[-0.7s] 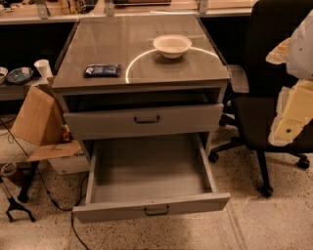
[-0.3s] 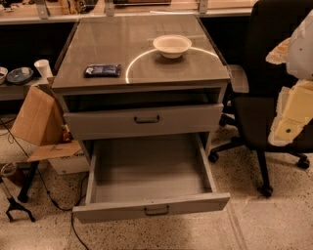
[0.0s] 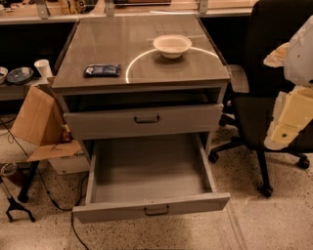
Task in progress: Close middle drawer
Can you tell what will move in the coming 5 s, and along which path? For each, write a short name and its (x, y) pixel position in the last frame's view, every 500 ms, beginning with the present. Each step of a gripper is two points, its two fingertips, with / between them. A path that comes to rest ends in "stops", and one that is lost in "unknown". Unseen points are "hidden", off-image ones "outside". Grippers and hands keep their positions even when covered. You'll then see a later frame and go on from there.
robot gripper with yellow fingers: (265, 62)/(273, 146) (240, 87)/(242, 155) (213, 120)/(212, 159) (190, 151)/(187, 164) (176, 166)/(172, 178) (178, 187)/(175, 197) (179, 194)/(176, 204) (182, 195)/(179, 205) (189, 199)/(187, 208) (195, 206)/(194, 213) (196, 208)/(194, 215)

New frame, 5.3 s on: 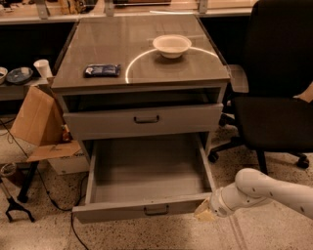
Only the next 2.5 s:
grey drawer with black handle: (151, 178) (150, 172) (149, 165) (149, 157) (148, 147) (148, 139)
robot gripper with yellow fingers: (197, 210)/(195, 216) (195, 206)/(194, 211) (189, 196)/(190, 201) (187, 186)/(184, 197) (188, 169)/(179, 195) (188, 157)/(176, 191)

